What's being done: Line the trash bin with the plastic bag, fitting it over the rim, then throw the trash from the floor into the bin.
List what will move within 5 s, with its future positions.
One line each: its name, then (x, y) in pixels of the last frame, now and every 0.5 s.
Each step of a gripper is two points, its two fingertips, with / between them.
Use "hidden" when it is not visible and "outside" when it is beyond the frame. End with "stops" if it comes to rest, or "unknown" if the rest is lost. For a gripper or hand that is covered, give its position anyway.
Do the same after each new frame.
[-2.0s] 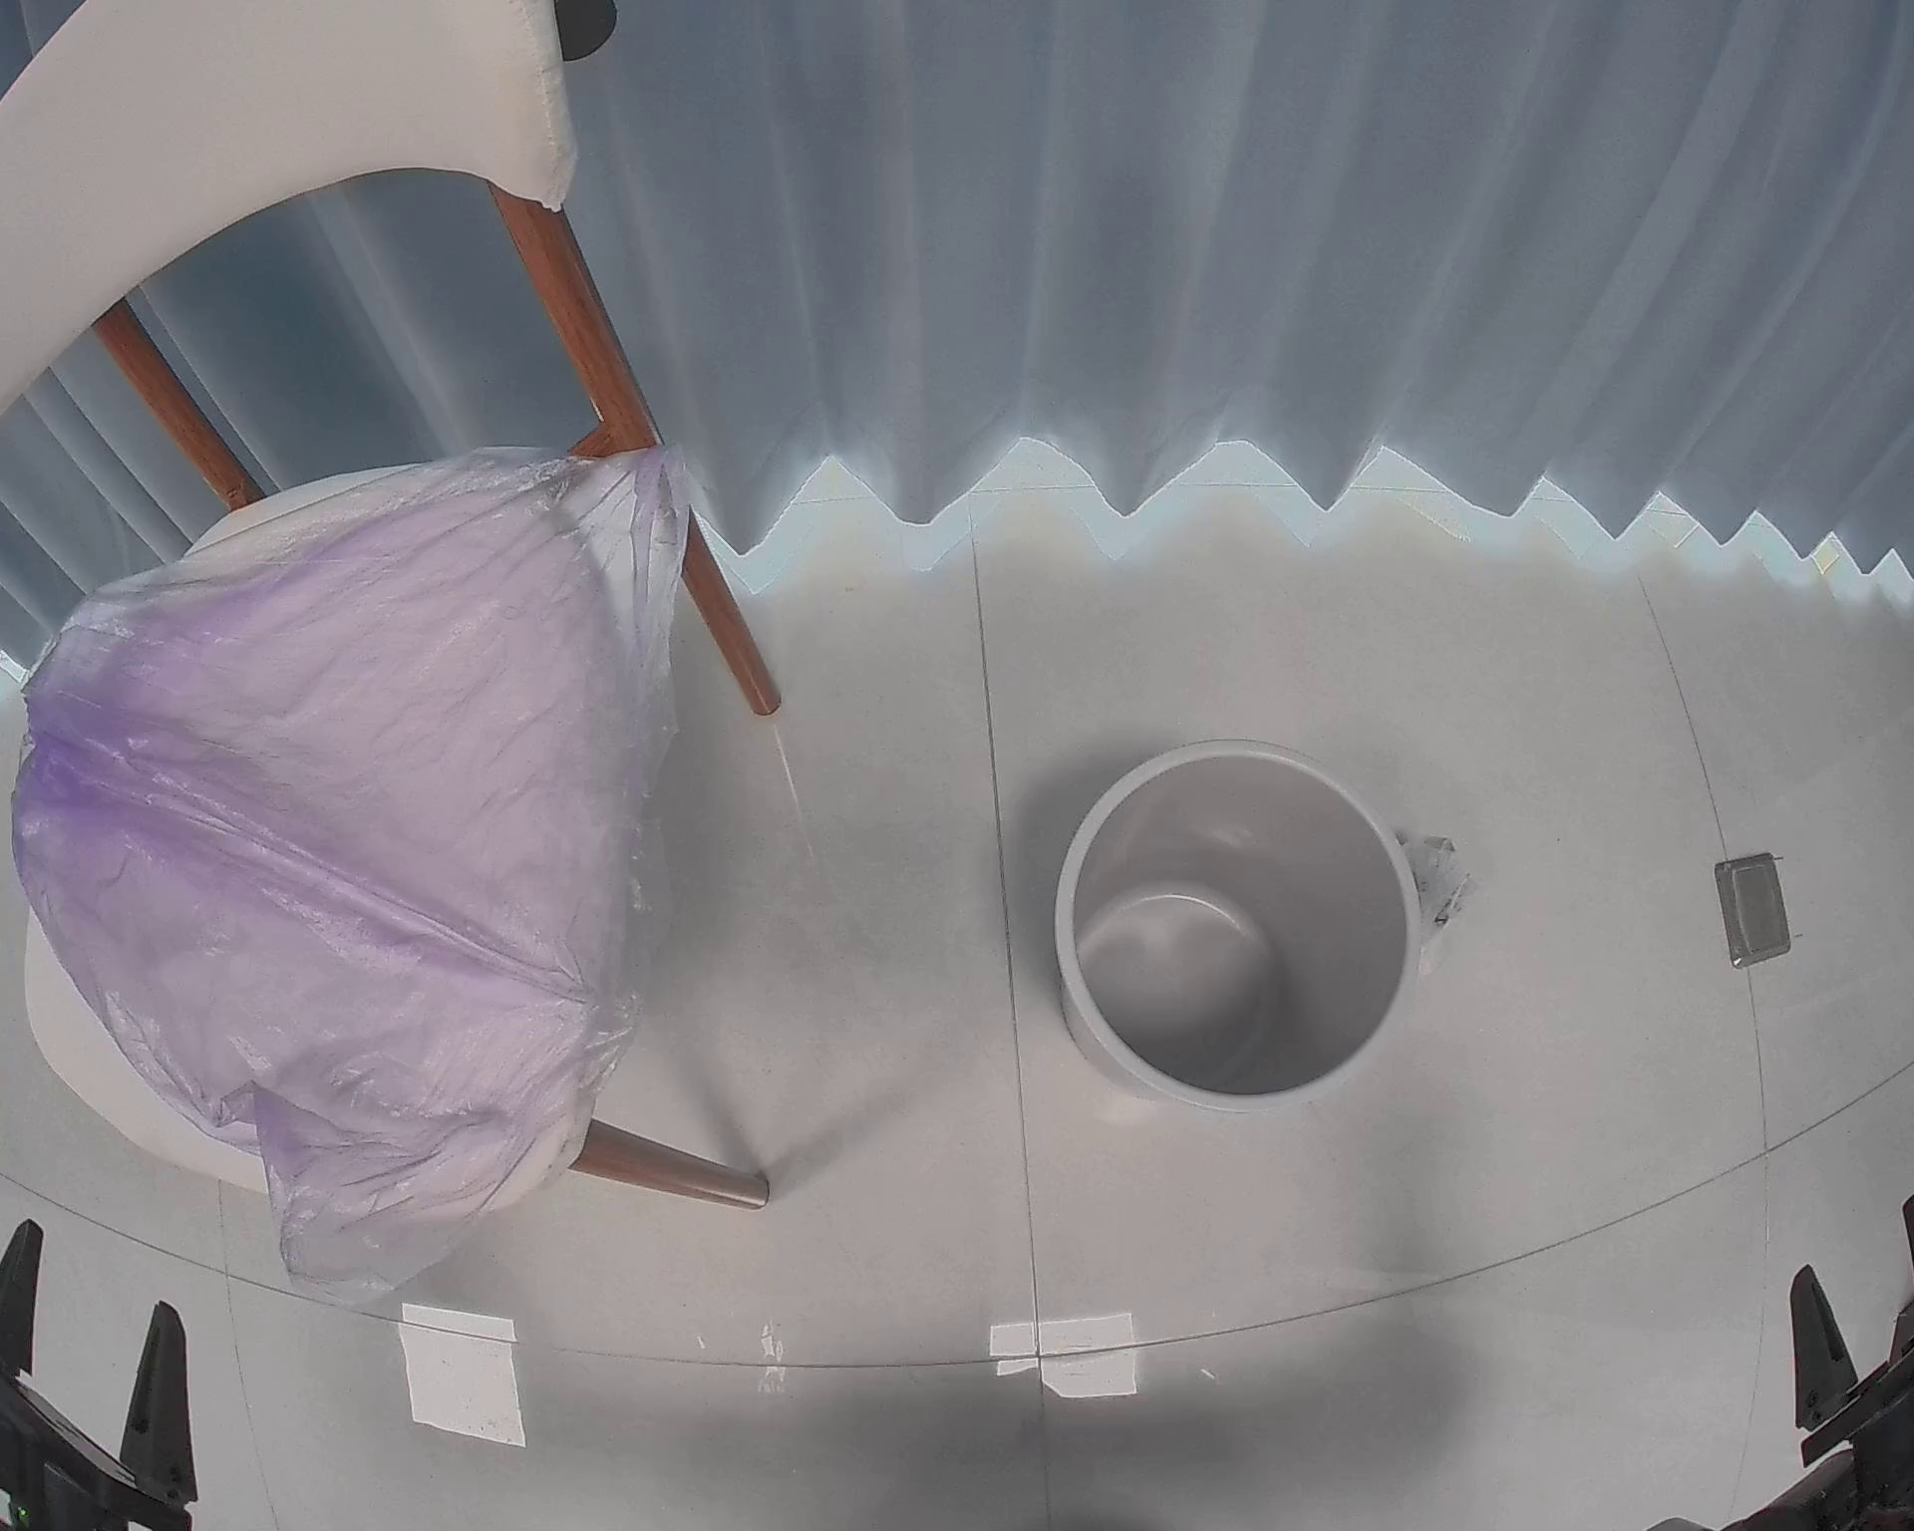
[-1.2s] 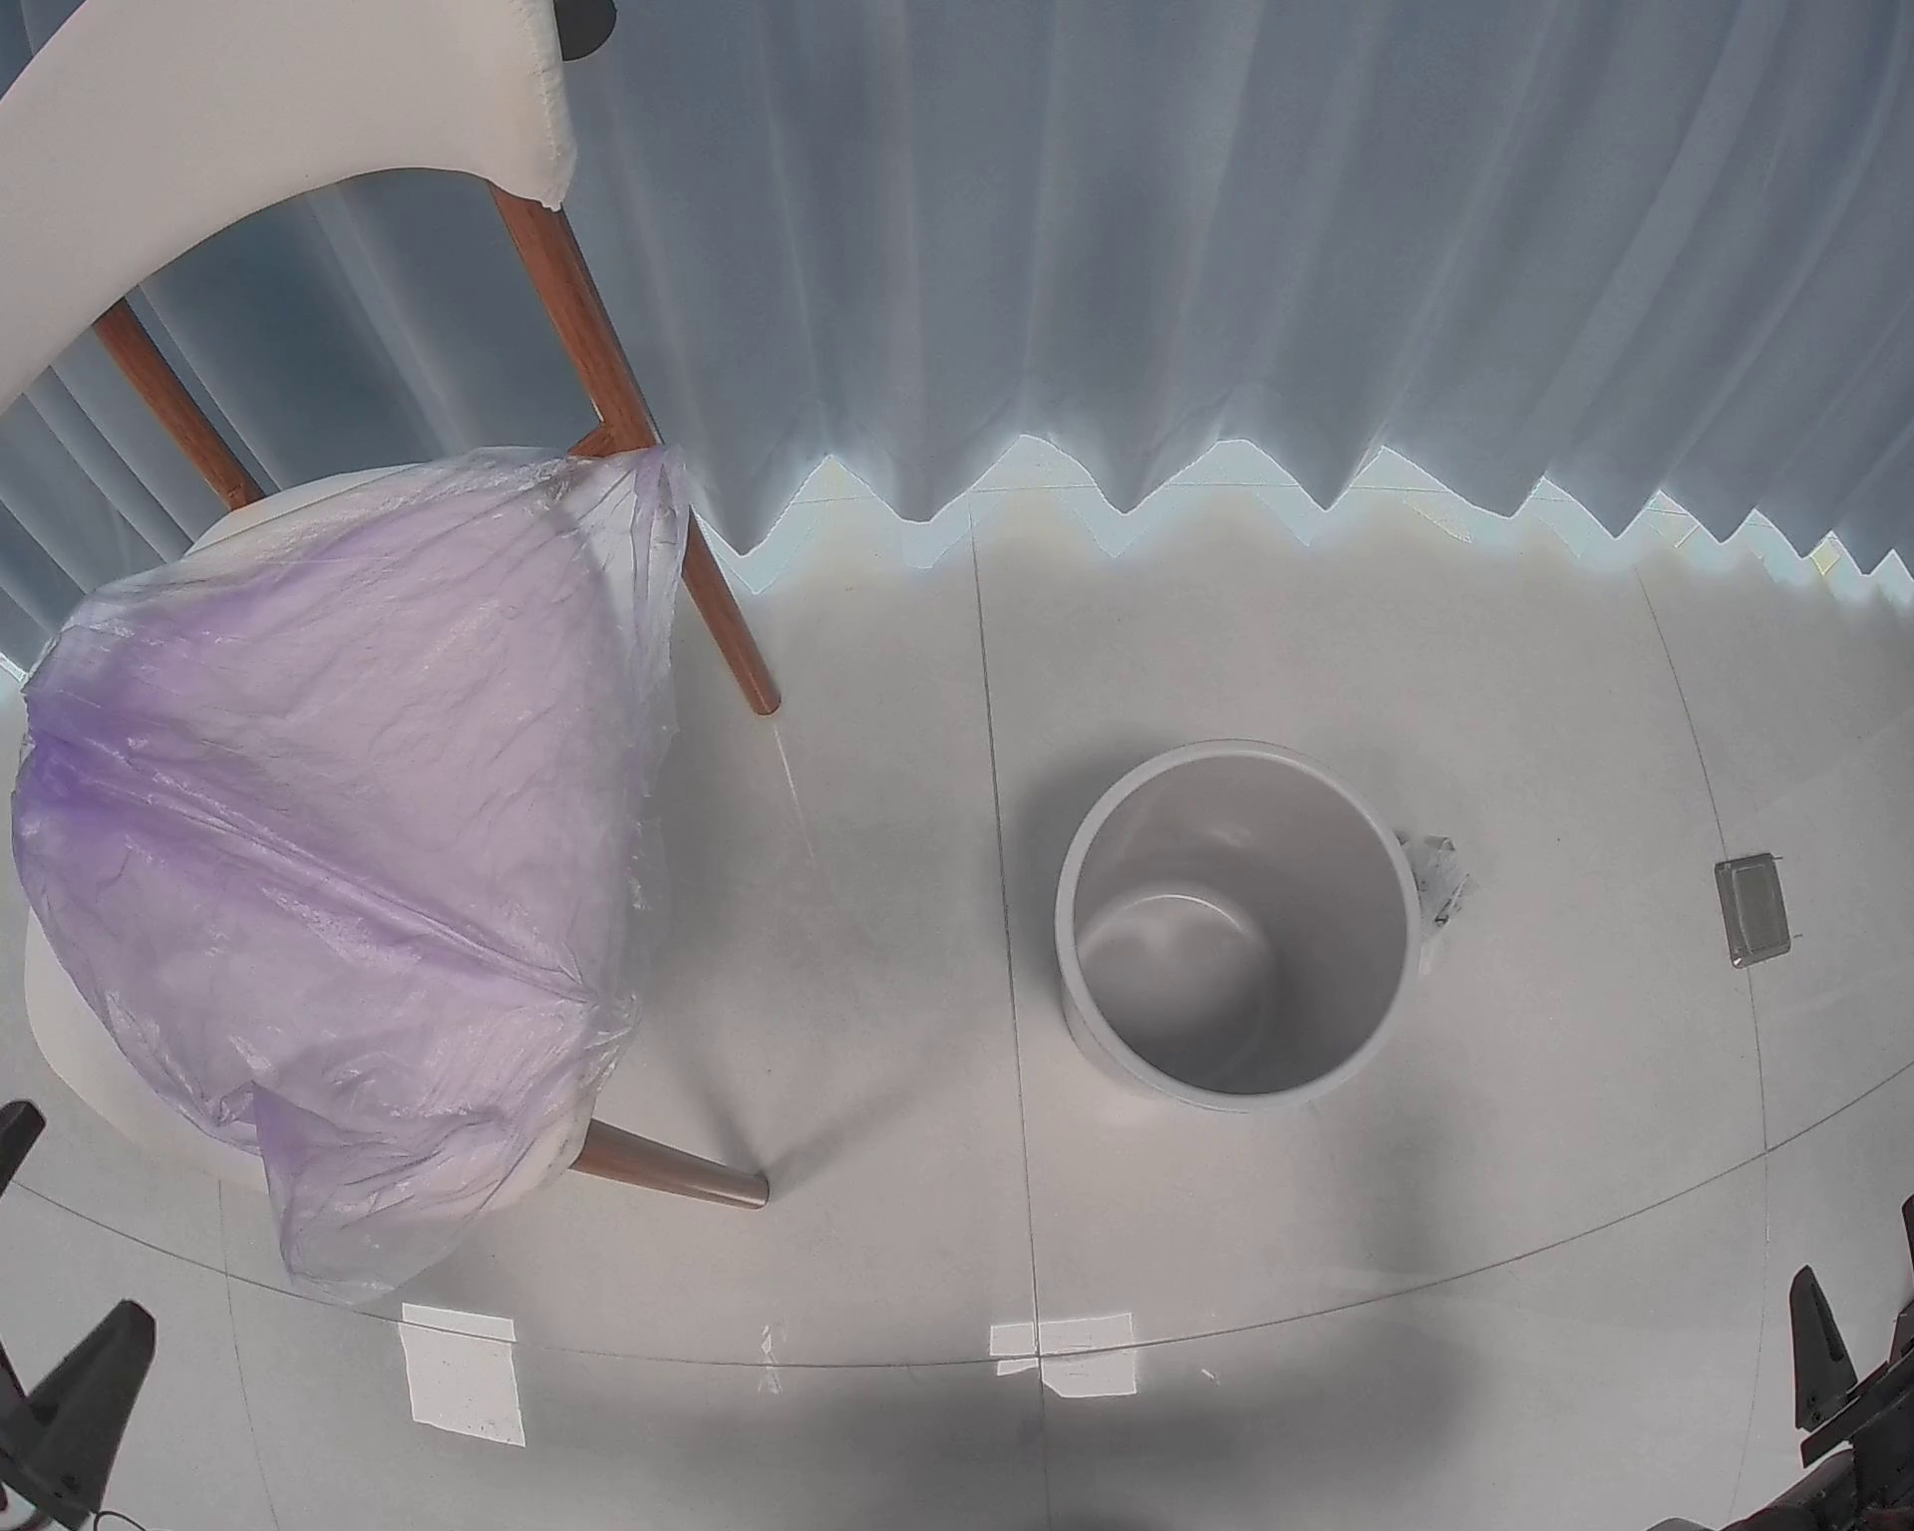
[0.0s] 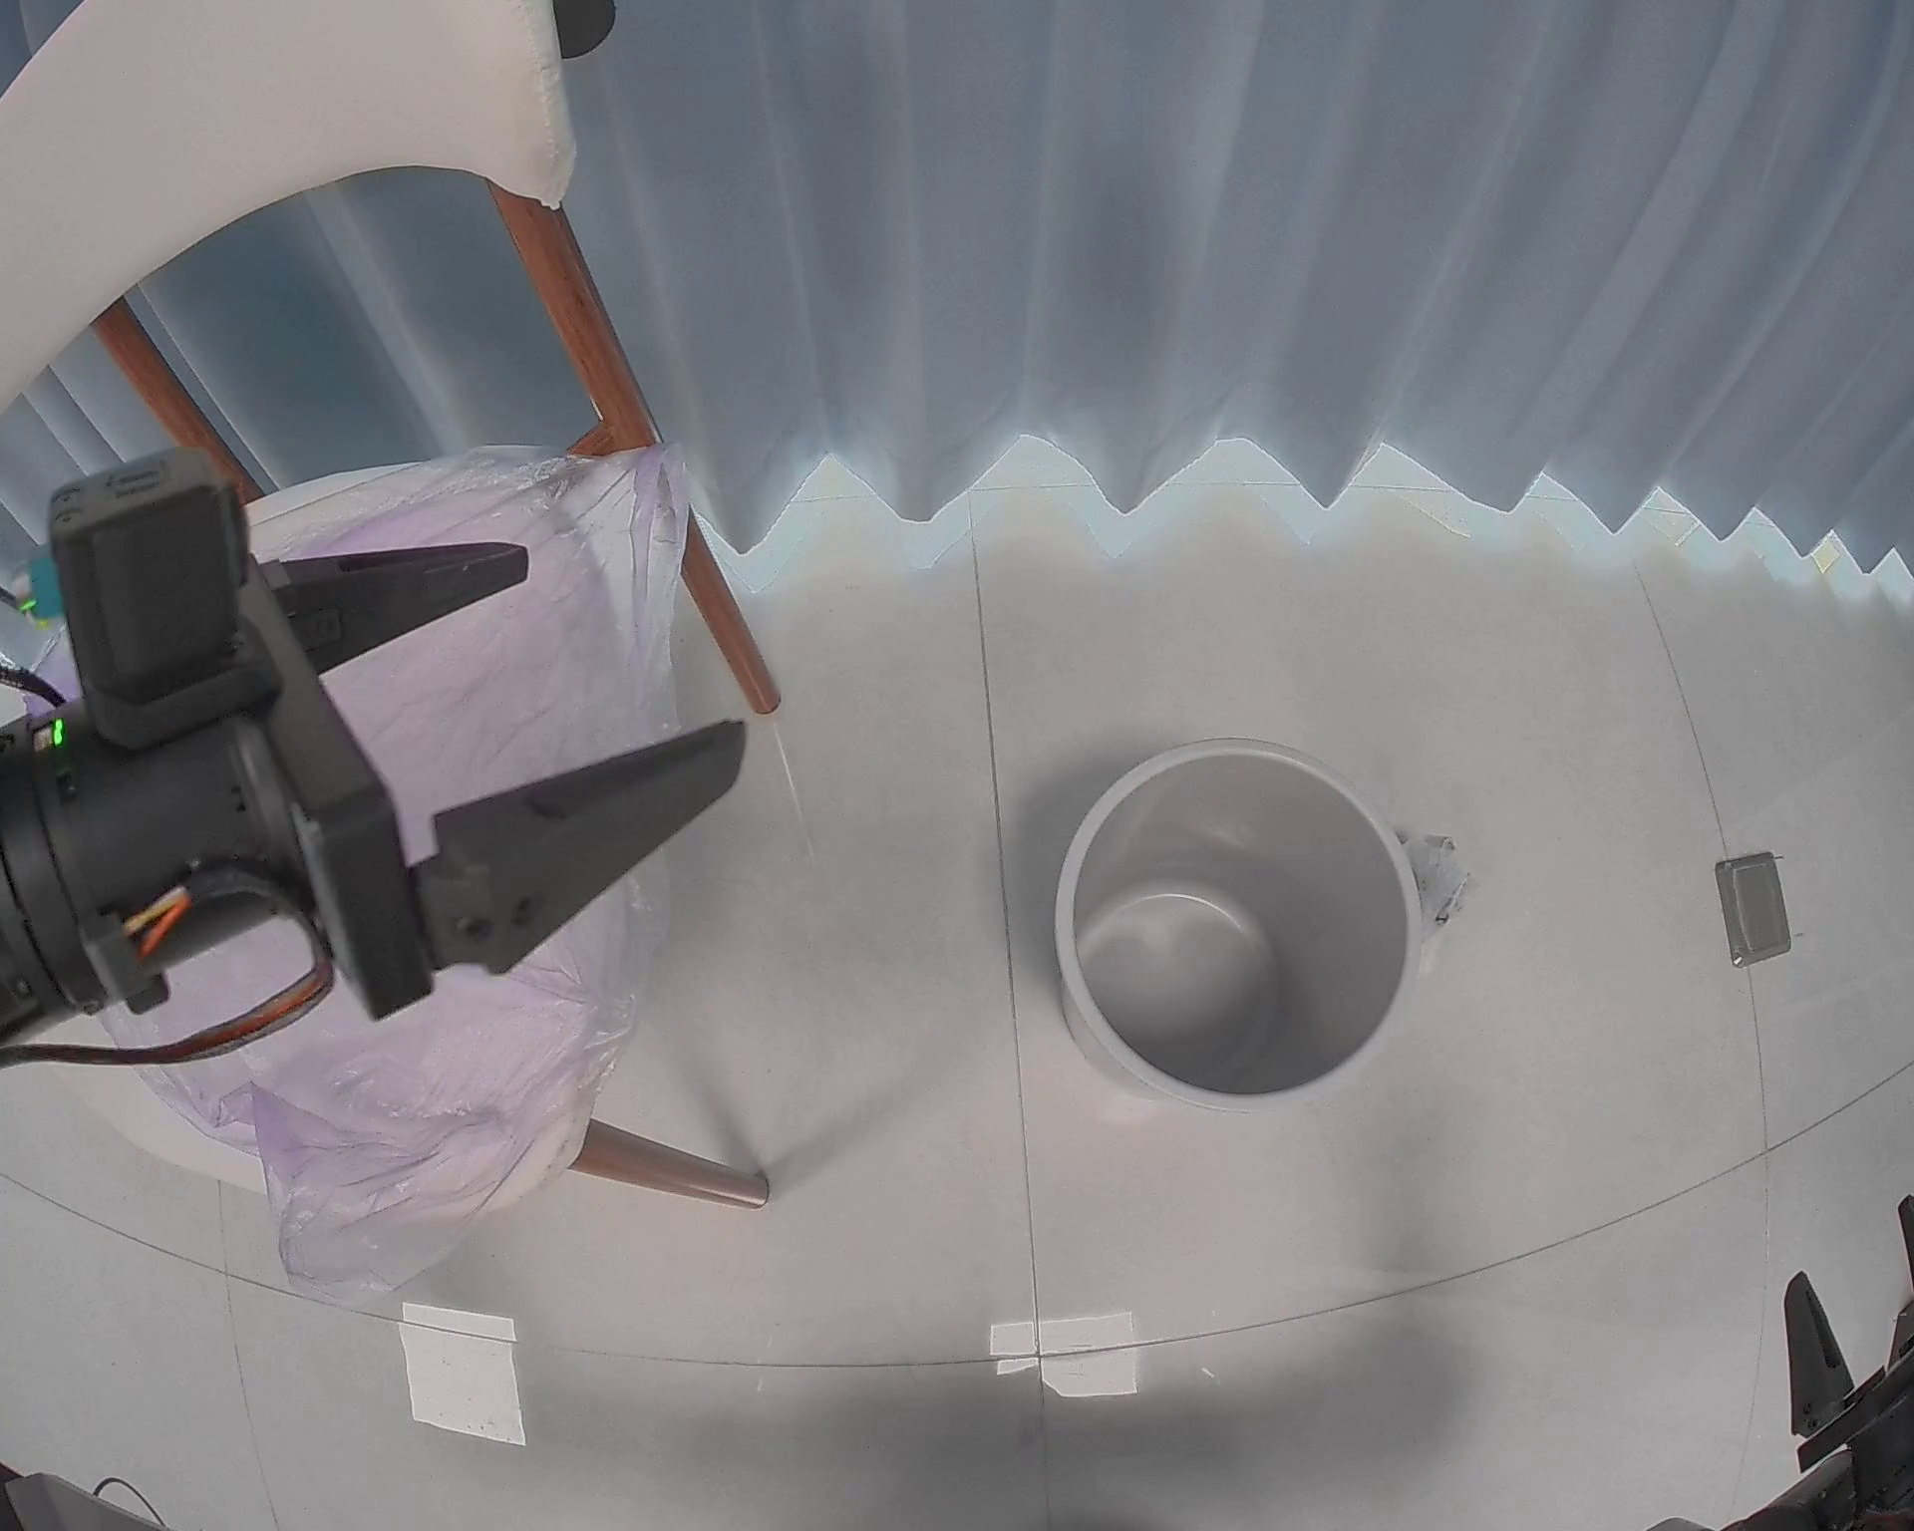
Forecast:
purple plastic bag: (362, 834) (362, 834) (362, 834) (362, 834) (362, 834) (371, 834) (366, 851) (362, 869) (330, 866) (329, 834) (419, 816)
robot's left gripper: (523, 560)/(729, 739) (581, 546)/(841, 669) (547, 572)/(723, 731) (527, 665)/(689, 823) (525, 707)/(678, 862) (583, 737)/(623, 771) (632, 752)/(643, 757) (595, 786)/(605, 790) (425, 830)/(431, 828) (398, 697)/(398, 687) (489, 651)/(486, 643)

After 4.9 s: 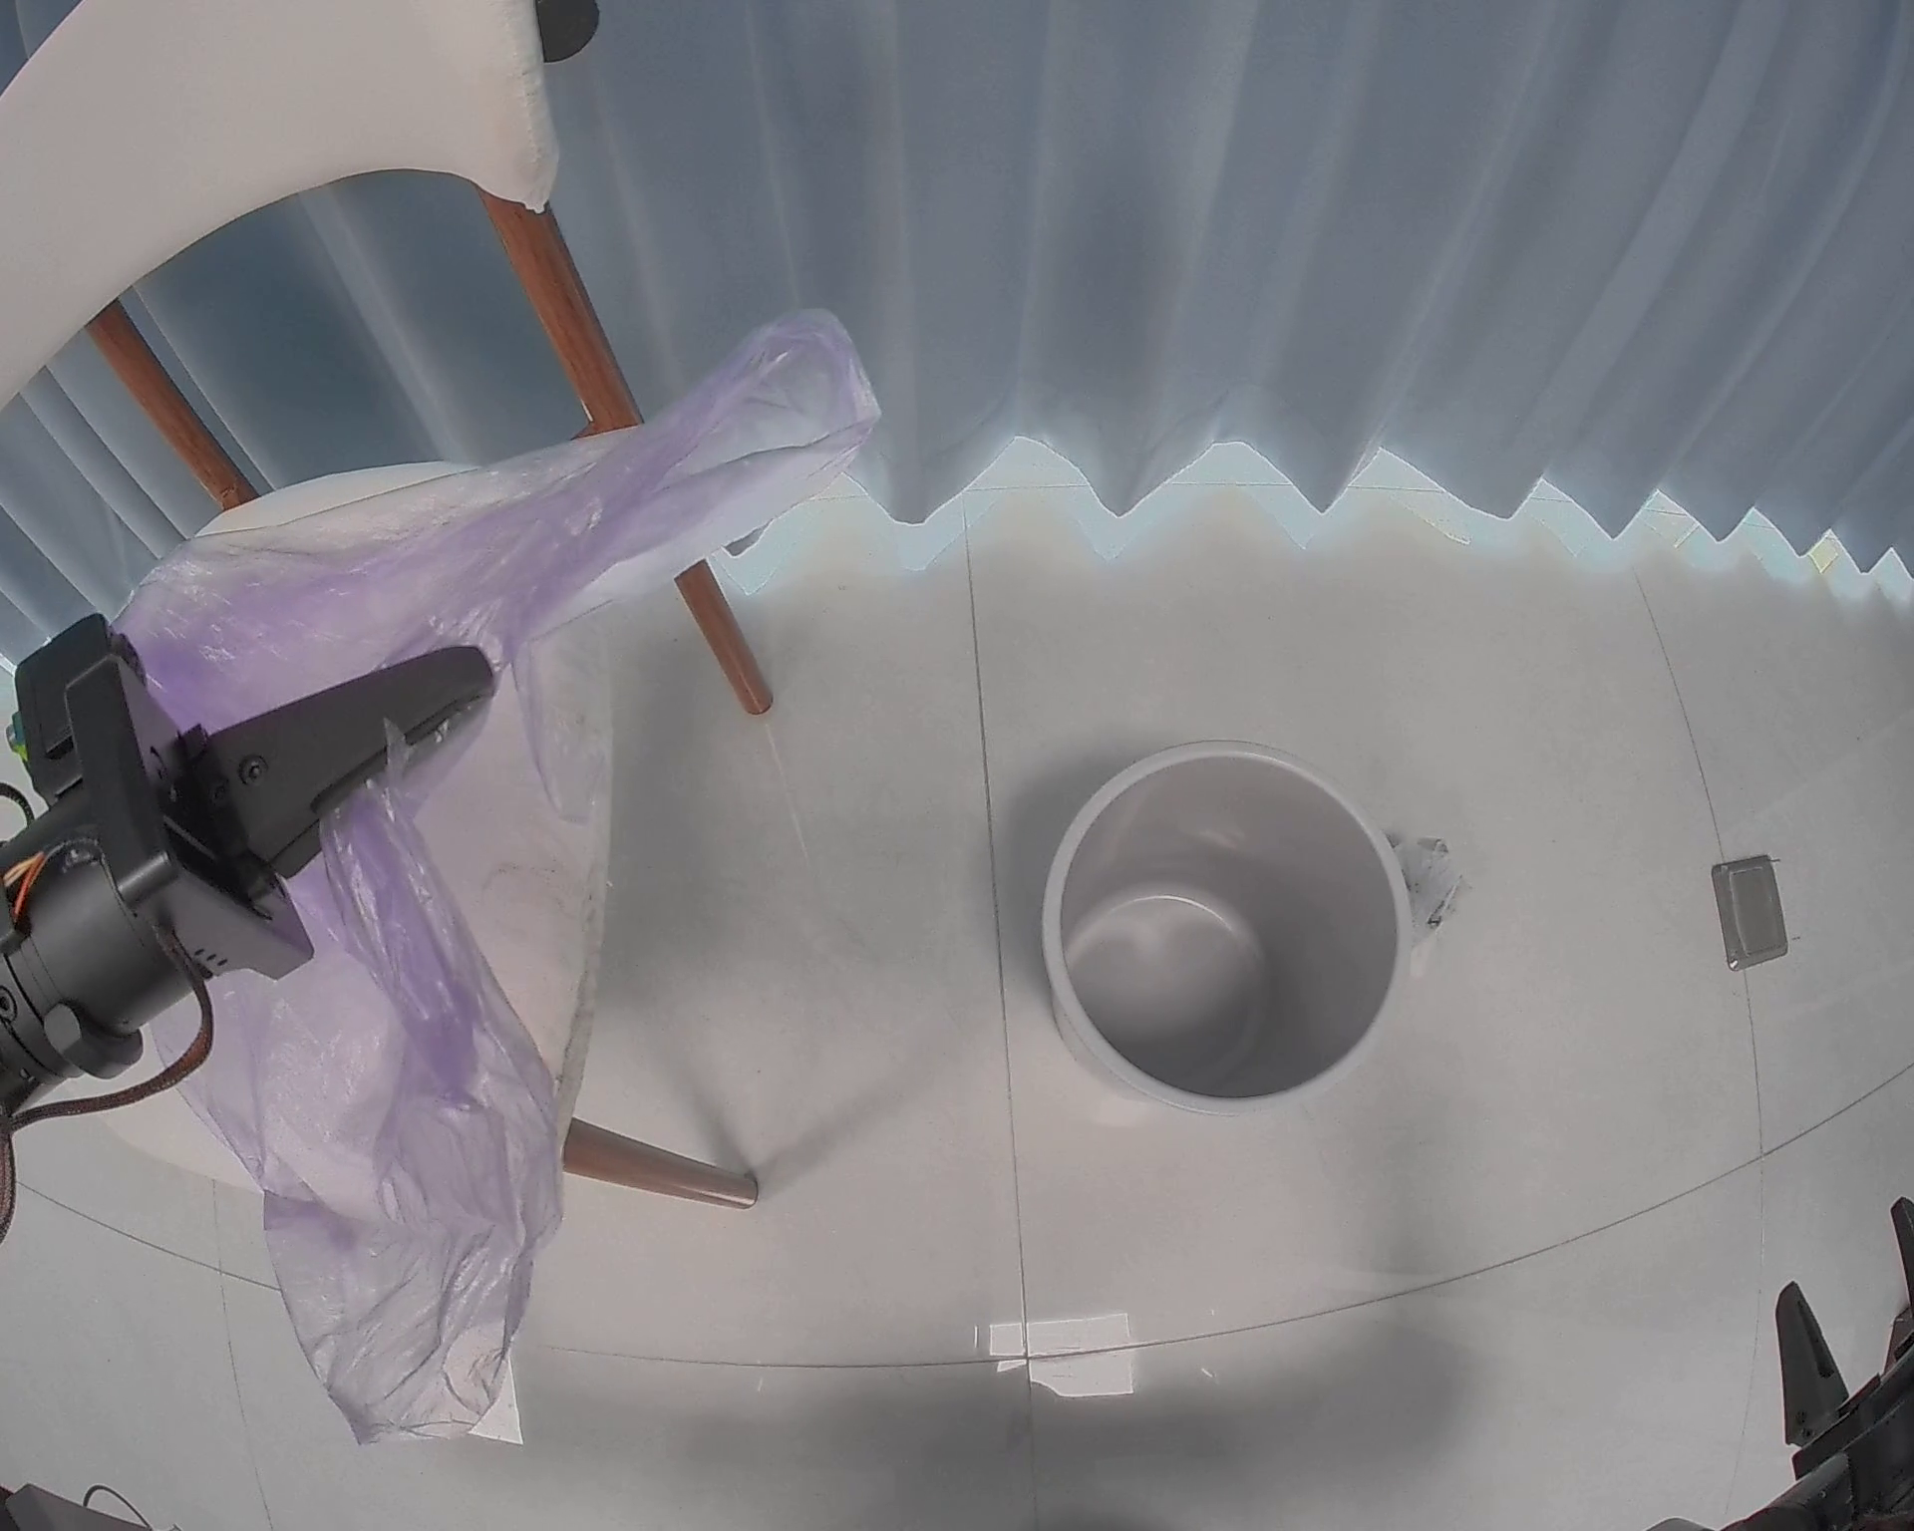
purple plastic bag: (401, 819) (490, 801) (559, 843) (639, 871) (729, 891) (918, 880) (996, 917) (1047, 950) (1084, 970) (1033, 1011) (997, 927)
robot's left gripper: (474, 675)/(472, 666) (556, 632)/(554, 624) (644, 658)/(642, 650) (807, 687)/(807, 679) (908, 723)/(910, 715) (1156, 729)/(1160, 720) (1150, 755)/(1155, 747) (1137, 840)/(1140, 834) (1227, 986)/(1232, 982) (1026, 864)/(1029, 861) (953, 765)/(956, 761)

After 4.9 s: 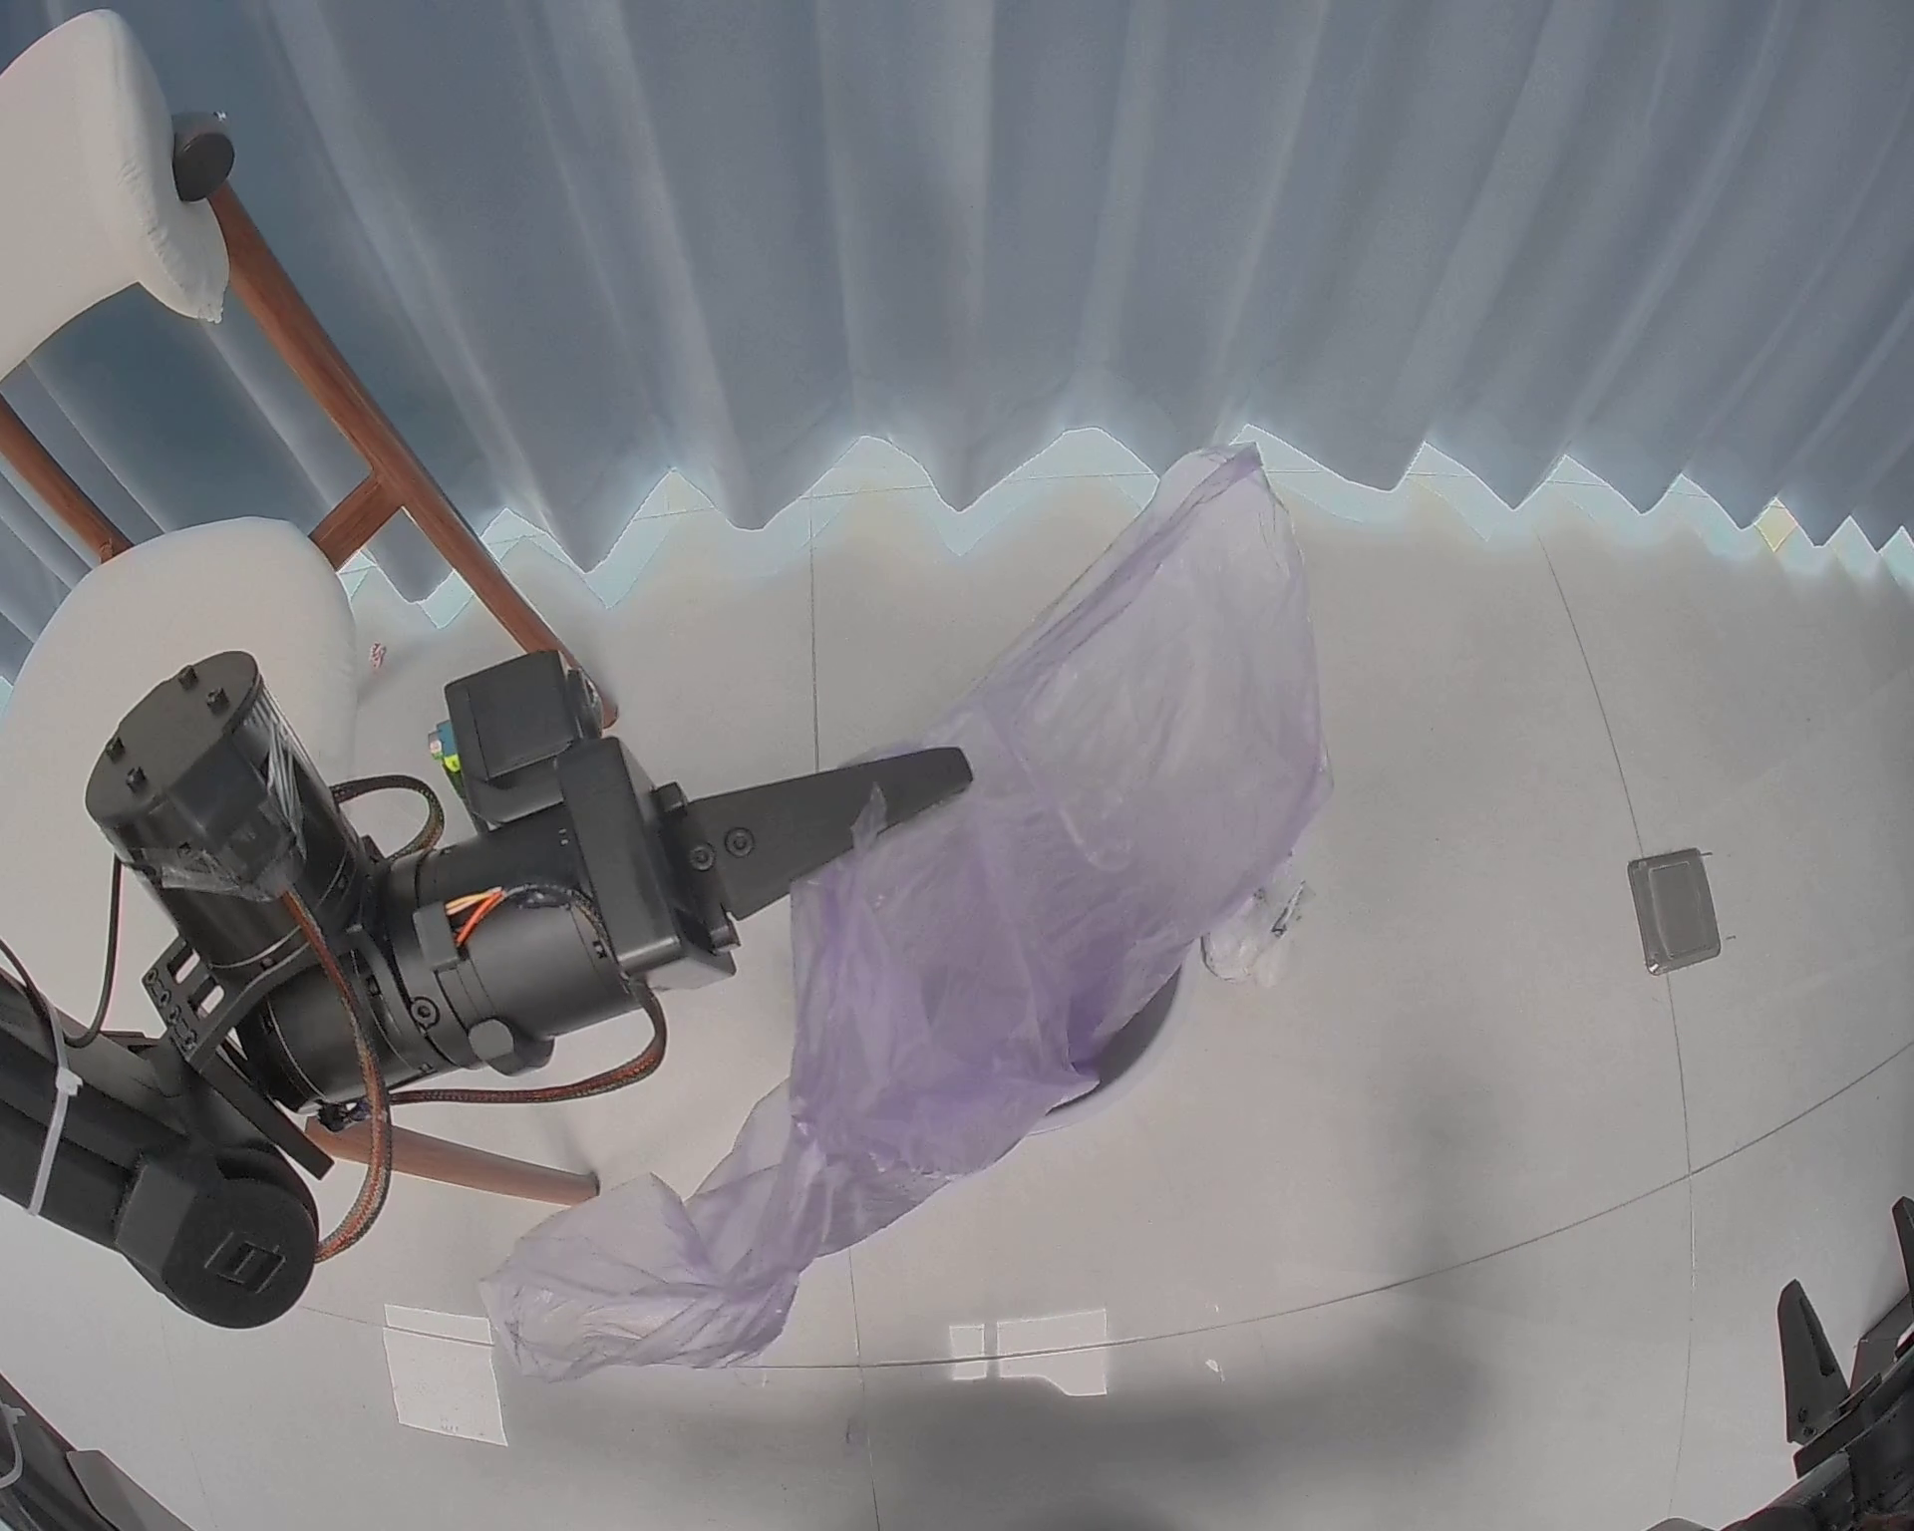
purple plastic bag: (1002, 918) (979, 965) (956, 1012) (951, 1059) (1008, 1084) (994, 1135) (992, 1130) (1023, 1112) (999, 1136) (1033, 1143) (1029, 1167)
robot's left gripper: (950, 770)/(952, 766) (951, 737)/(953, 733) (953, 808)/(954, 807) (926, 1090)/(926, 1093) (929, 1139)/(927, 1145) (979, 1201)/(984, 1208) (1061, 1031)/(1070, 1034) (1079, 1039)/(1089, 1044) (1122, 1004)/(1132, 1010) (1135, 1022)/(1145, 1031) (1109, 1104)/(1118, 1113)
robot's right gripper: (1793, 1290)/(1897, 1215) (1795, 1288)/(1898, 1214) (1795, 1288)/(1898, 1214) (1795, 1288)/(1898, 1214) (1795, 1288)/(1898, 1215) (1795, 1289)/(1895, 1218) (1801, 1278)/(1900, 1214) (1877, 1117)/(1901, 1128) (1745, 1047)/(1768, 1080) (1519, 938)/(1580, 1054) (1377, 863)/(1483, 974)

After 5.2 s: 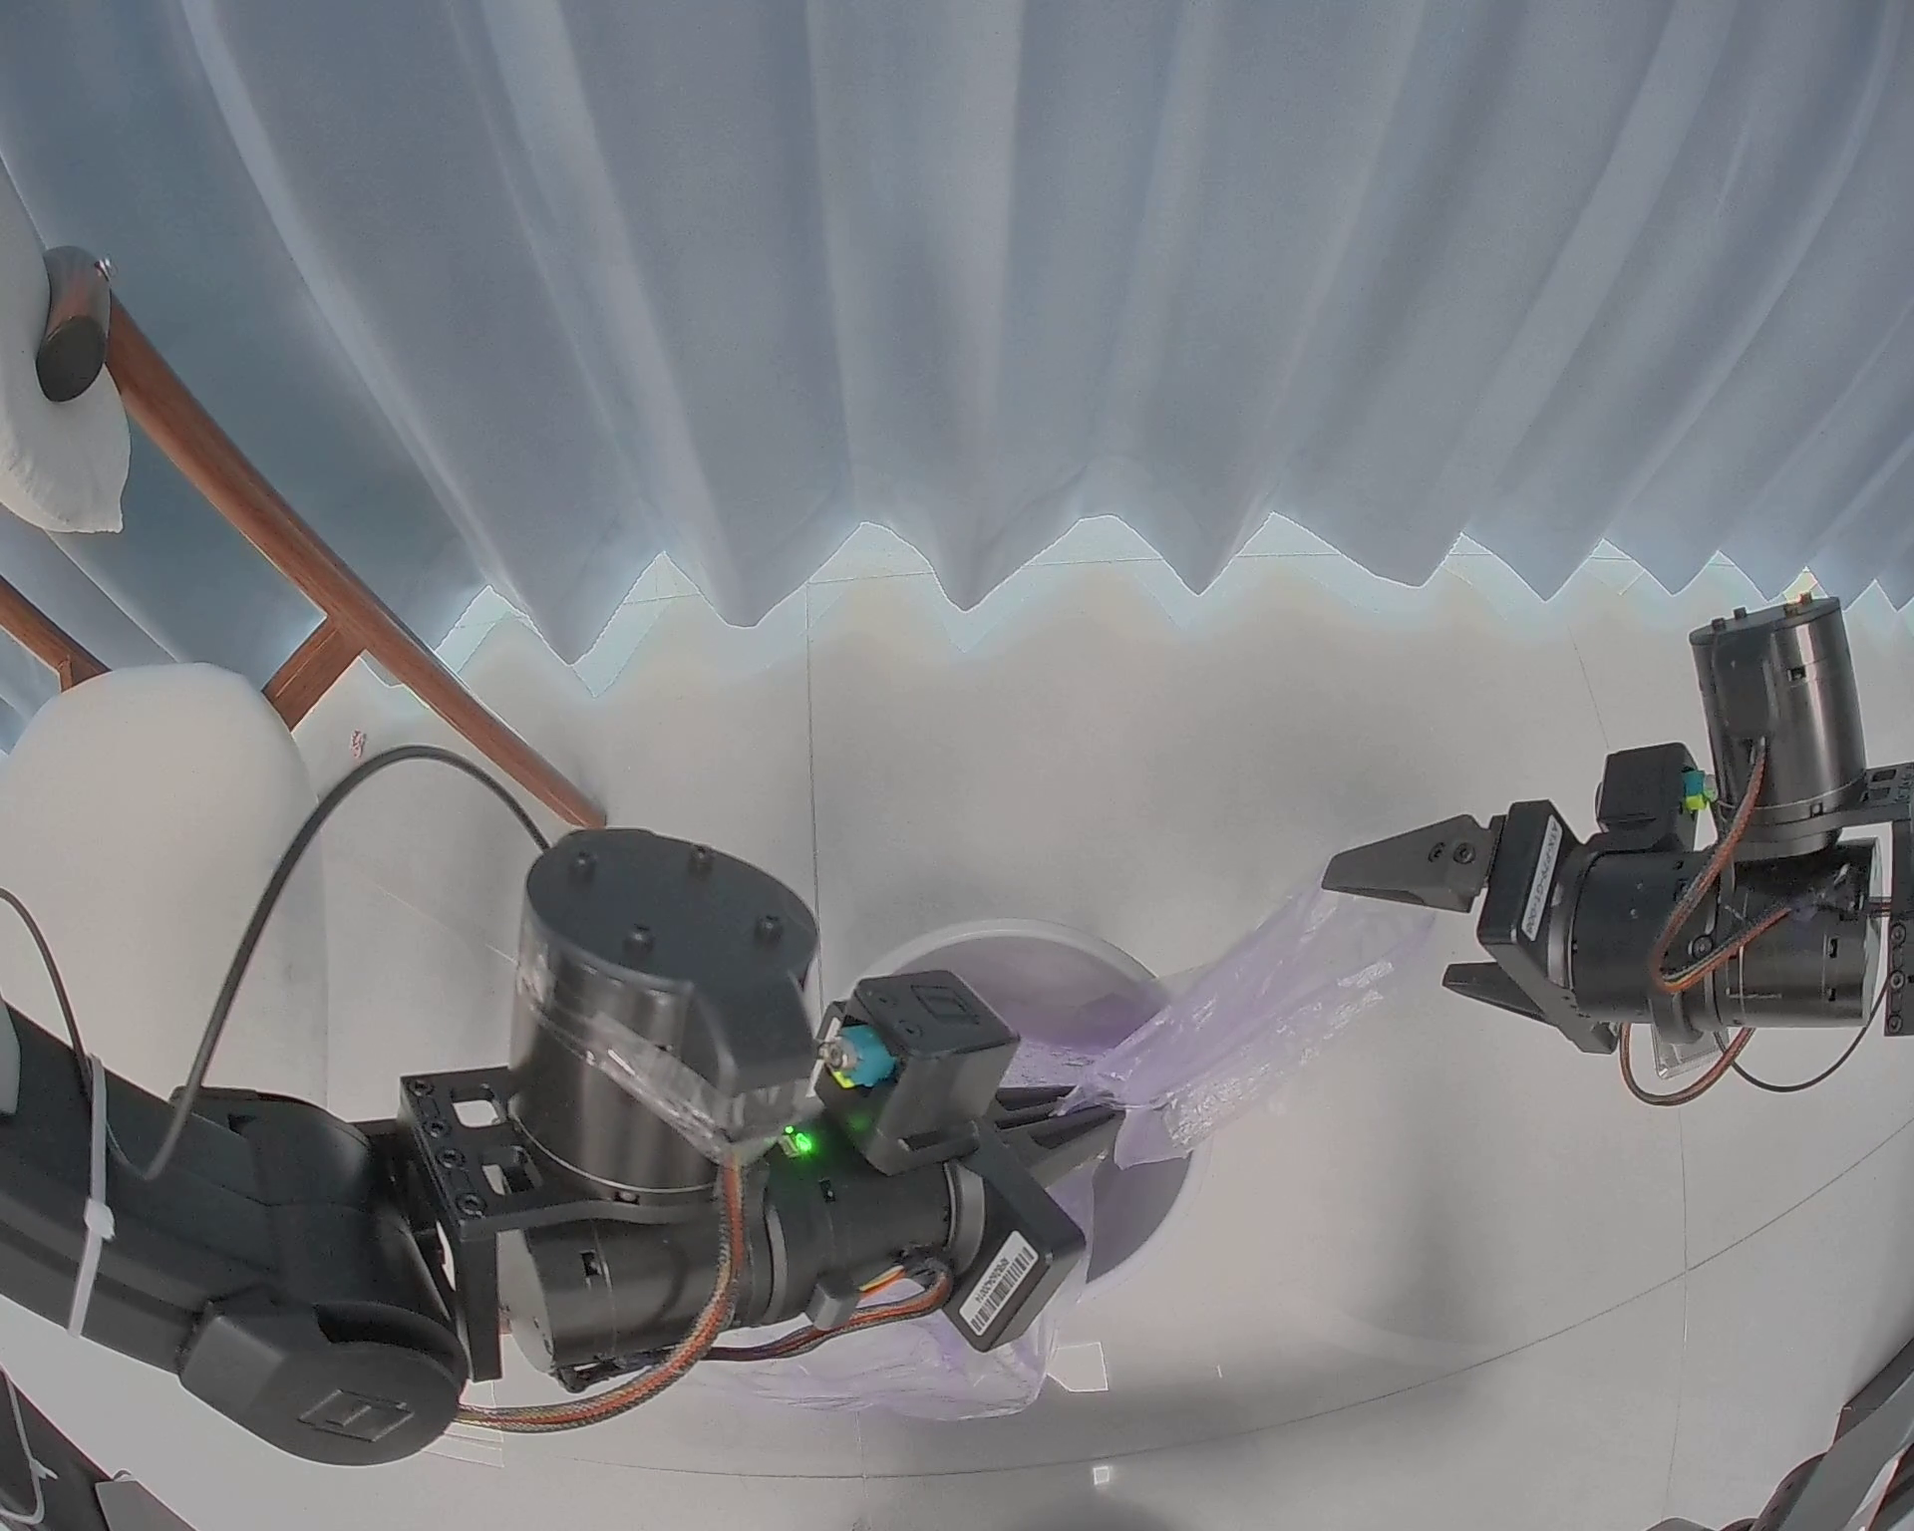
purple plastic bag: (1017, 1181) (1014, 1172) (1006, 1176) (1004, 1175) (1015, 1162) (1027, 1150) (1038, 1139) (1025, 1138) (1036, 1119) (1041, 1109) (1047, 1106)
robot's left gripper: (1106, 1106)/(1116, 1115) (1092, 1091)/(1101, 1100) (1088, 1087)/(1098, 1096) (1072, 1120)/(1082, 1129) (850, 1020)/(1047, 1125) (745, 995)/(908, 1067) (788, 1145)/(940, 1283) (623, 1228)/(769, 1335) (562, 1227)/(711, 1321) (526, 1206)/(674, 1289) (599, 1176)/(741, 1246)
robot's right gripper: (1337, 888)/(1455, 987) (1326, 931)/(1454, 1013) (1286, 953)/(1413, 1011) (1334, 945)/(1342, 948) (1320, 933)/(1327, 937) (1358, 899)/(1364, 902) (1347, 892)/(1354, 895) (1371, 876)/(1378, 880) (1388, 870)/(1394, 874) stops

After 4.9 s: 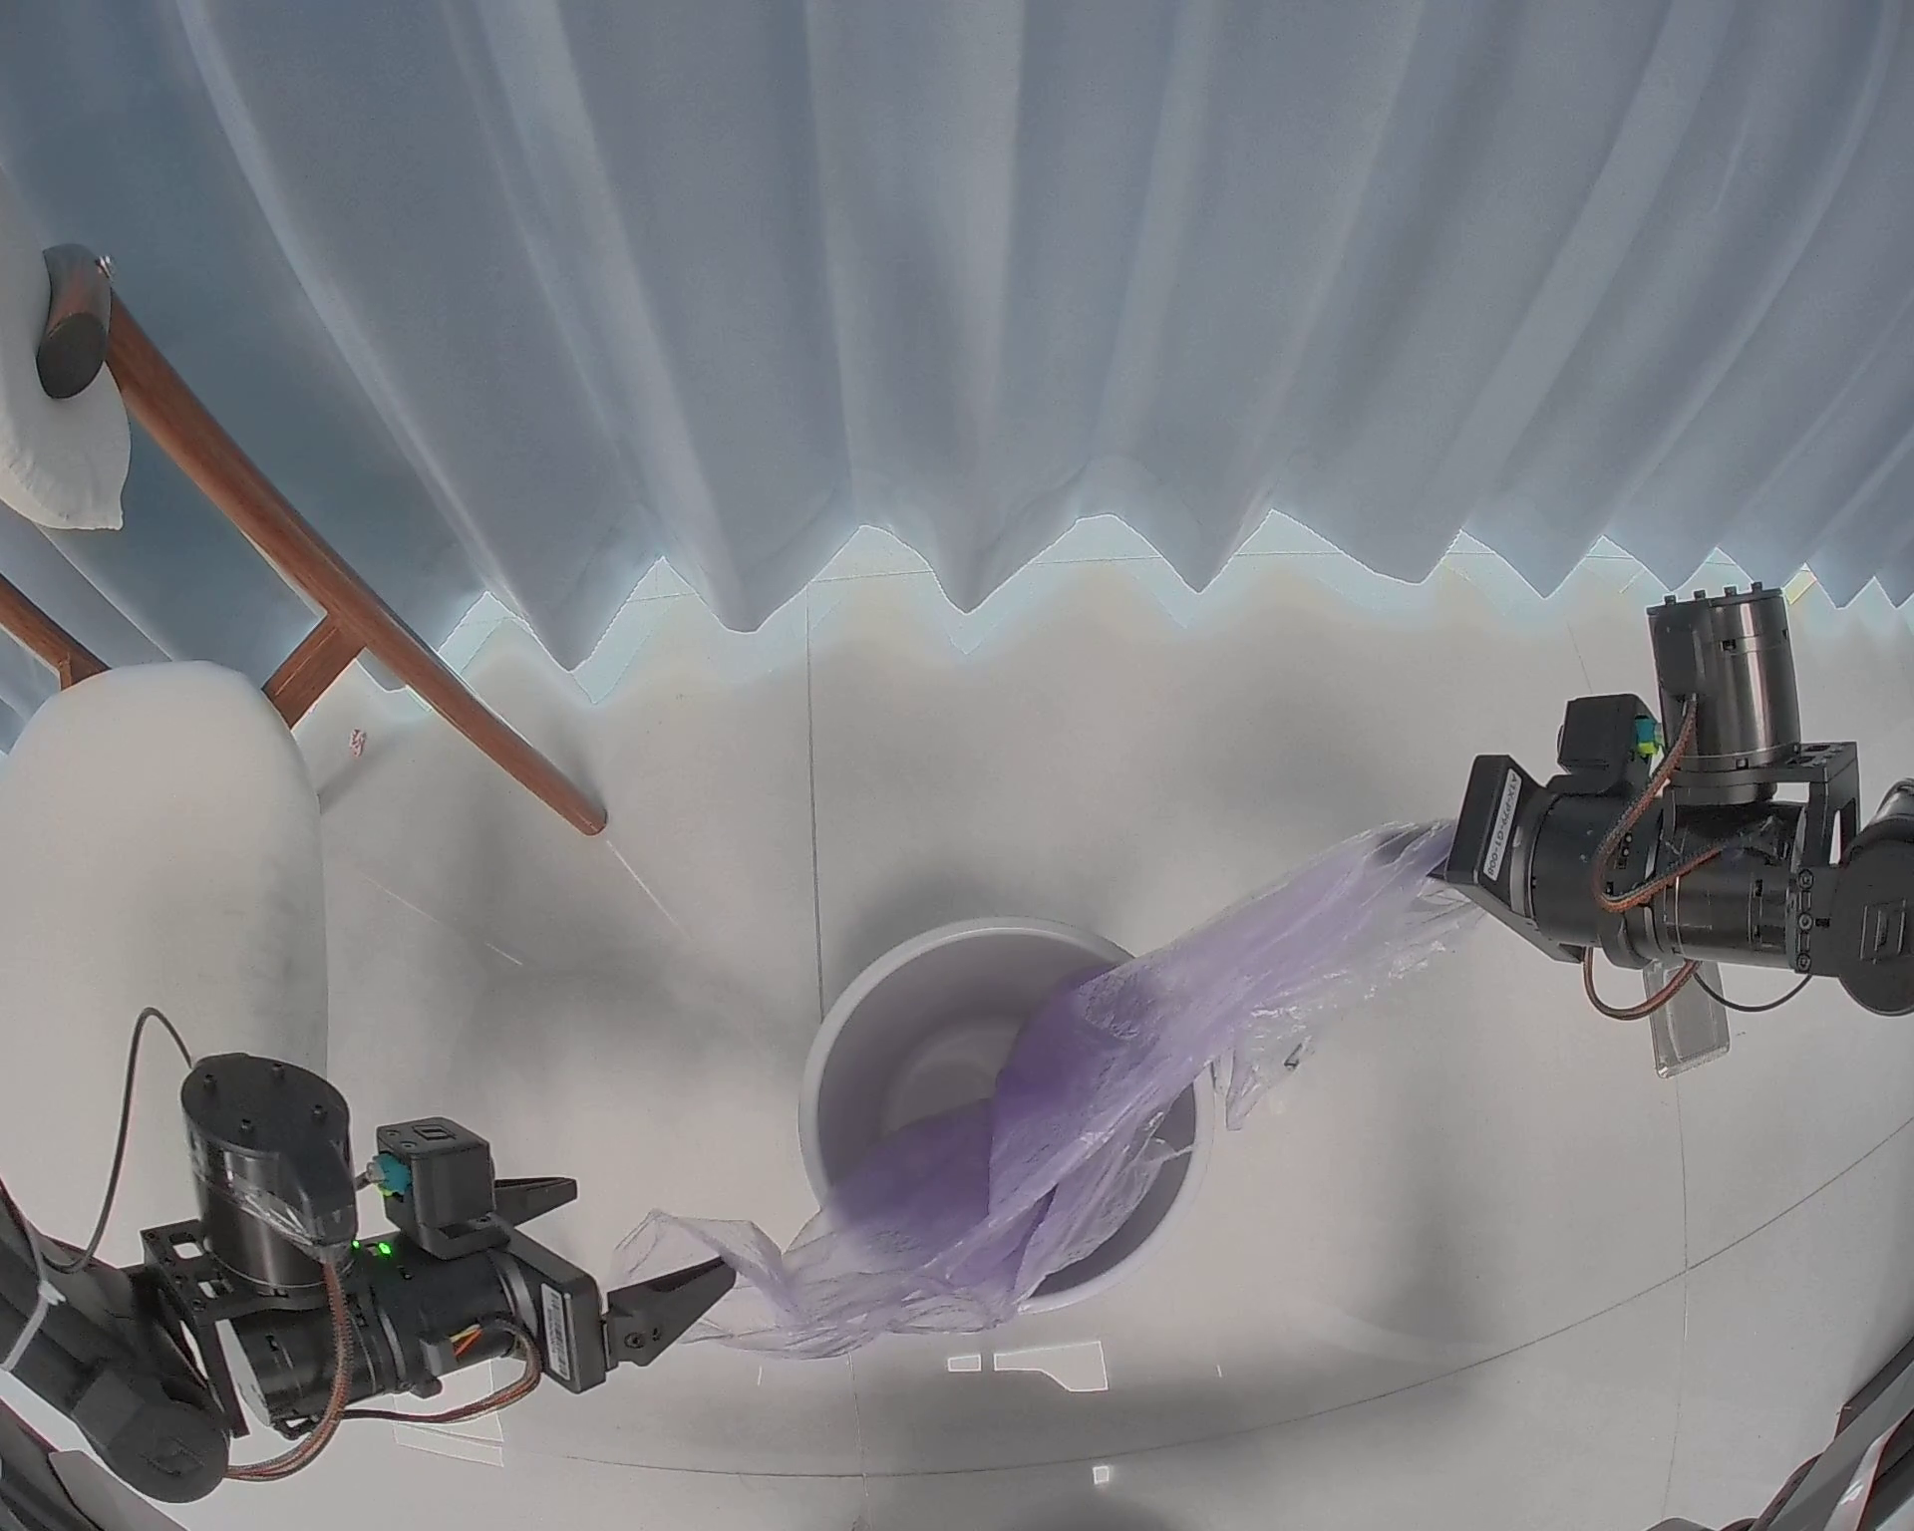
purple plastic bag: (1044, 1109) (1062, 1094) (1045, 1127) (1029, 1160) (1035, 1112) (1035, 1005) (1017, 918) (1019, 956) (1021, 995) (1022, 1038) (1021, 1099)
robot's left gripper: (577, 1188)/(727, 1266) (740, 1154)/(748, 1158) (812, 1052)/(820, 1054) (798, 1031)/(807, 1033) (815, 992)/(823, 993) (780, 902)/(788, 902) (727, 905)/(734, 904) (704, 952)/(711, 952) (753, 945)/(760, 945) (749, 1049)/(756, 1050) (718, 1171)/(725, 1173)
robot's right gripper: (1388, 860)/(1395, 864) (1401, 830)/(1407, 834) (1397, 819)/(1403, 822) (1243, 954)/(1250, 955) (1265, 938)/(1272, 939) (1292, 828)/(1298, 830) (1303, 805)/(1308, 807) (1319, 867)/(1325, 869) (1318, 888)/(1324, 890) (1318, 988)/(1323, 989) (1326, 1082)/(1332, 1082)

